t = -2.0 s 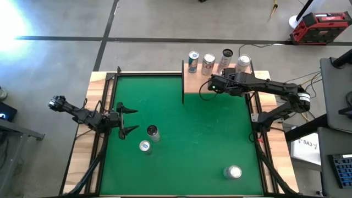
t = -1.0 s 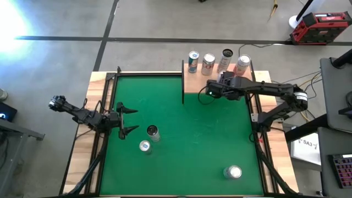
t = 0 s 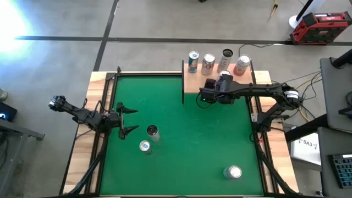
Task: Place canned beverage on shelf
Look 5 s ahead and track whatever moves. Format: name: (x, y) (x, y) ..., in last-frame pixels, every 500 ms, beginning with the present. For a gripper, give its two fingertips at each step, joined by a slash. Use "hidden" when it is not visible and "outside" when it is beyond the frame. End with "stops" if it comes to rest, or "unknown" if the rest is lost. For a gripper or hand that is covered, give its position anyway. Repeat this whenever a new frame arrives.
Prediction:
silver can with red band: (222, 80) (224, 80) (233, 80) (240, 80) stops
robot's right gripper: (214, 81)/(228, 85) (217, 81)/(227, 84) (226, 81)/(236, 85) (233, 80)/(242, 84) (235, 80)/(245, 83) (235, 79)/(245, 83) (235, 79)/(245, 83) (232, 80)/(244, 85) (228, 92)/(241, 98) (224, 118)/(238, 122) (224, 140)/(238, 144)

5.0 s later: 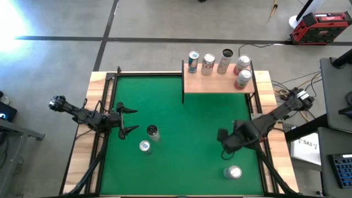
robot's right gripper: (224, 140)/(238, 144) (222, 155)/(236, 157) (215, 153)/(228, 154) (193, 145)/(205, 138) (167, 143)/(179, 132) (154, 138)/(166, 129) (145, 136)/(156, 126) (143, 135)/(154, 125) (145, 133)/(157, 124) (146, 135)/(157, 125) (147, 136)/(158, 126)

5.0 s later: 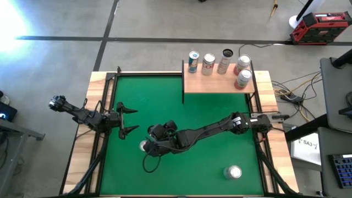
tall white can with black lid: (153, 133) (153, 133) (154, 133) (161, 133) (175, 130) (186, 129) (200, 124) (214, 120) (219, 116) (221, 113) (220, 113)
robot's right gripper: (147, 136)/(158, 126) (148, 136)/(159, 127) (151, 135)/(157, 129) (158, 133)/(165, 128) (173, 129)/(181, 125) (183, 129)/(192, 126) (199, 127)/(208, 124) (211, 120)/(219, 118) (217, 116)/(225, 113) stops

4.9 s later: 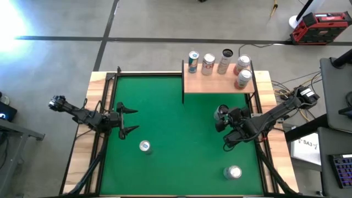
tall white can with black lid: (221, 113) (219, 114) (220, 114) (220, 114) (220, 114) (220, 114) (220, 114) (220, 113) (219, 110) (221, 101) (224, 89)
robot's right gripper: (217, 114)/(226, 110) (216, 115)/(225, 111) (215, 116)/(225, 112) (214, 118)/(226, 117) (212, 117)/(225, 118) (212, 115)/(225, 119) (214, 112)/(227, 116) (215, 111)/(223, 113) (213, 111)/(221, 112) (218, 97)/(227, 98) (221, 86)/(231, 86)

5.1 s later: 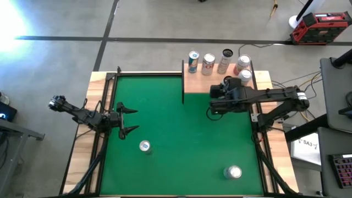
tall white can with black lid: (225, 87) (226, 83) (226, 81) stops
robot's right gripper: (220, 84)/(231, 85) (220, 79)/(230, 81) (221, 76)/(231, 79) (220, 75)/(233, 79) (219, 82)/(232, 86) (218, 83)/(231, 87) (218, 82)/(231, 87) (217, 84)/(230, 88) (217, 85)/(230, 89) (220, 86)/(228, 89) (221, 85)/(228, 87)

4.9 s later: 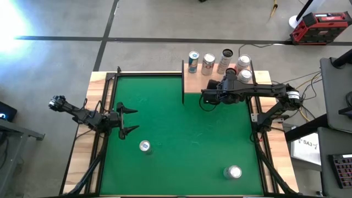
silver can: (233, 172) (233, 172) (233, 172) (233, 172) (233, 172) (233, 172) (233, 172) (233, 172) (234, 170) (235, 168) (237, 165)
robot's right gripper: (221, 85)/(228, 87) (219, 83)/(226, 85) (217, 86)/(224, 88) (215, 108)/(226, 110) (222, 138)/(237, 140) (232, 166)/(247, 166) (230, 171)/(243, 167) (229, 178)/(240, 170) (231, 181)/(240, 170) (231, 178)/(241, 168) (231, 174)/(241, 170)

